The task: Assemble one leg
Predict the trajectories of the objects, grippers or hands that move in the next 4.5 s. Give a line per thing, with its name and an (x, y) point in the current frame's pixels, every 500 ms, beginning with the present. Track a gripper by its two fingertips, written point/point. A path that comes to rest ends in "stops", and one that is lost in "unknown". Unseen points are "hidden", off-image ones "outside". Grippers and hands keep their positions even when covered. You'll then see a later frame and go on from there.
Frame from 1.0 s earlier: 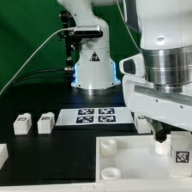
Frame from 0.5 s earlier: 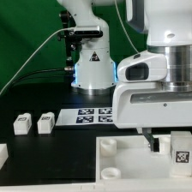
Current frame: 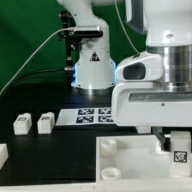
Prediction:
white table leg with tags: (180, 154) (179, 154) (180, 154) (181, 155) (181, 155) (181, 155) (181, 154) (181, 154) (180, 153) (173, 154)
white square tabletop: (142, 159) (142, 158) (142, 159) (142, 159) (142, 159) (142, 159) (142, 159) (142, 158) (142, 155) (137, 158)
gripper: (171, 150)/(190, 151) (170, 146)/(181, 154) (176, 145)/(180, 154) (175, 141)/outside (166, 145)/outside (161, 154)/outside (172, 152)/outside (174, 149)/(189, 155) (179, 148)/(182, 157) (180, 147)/(179, 157)

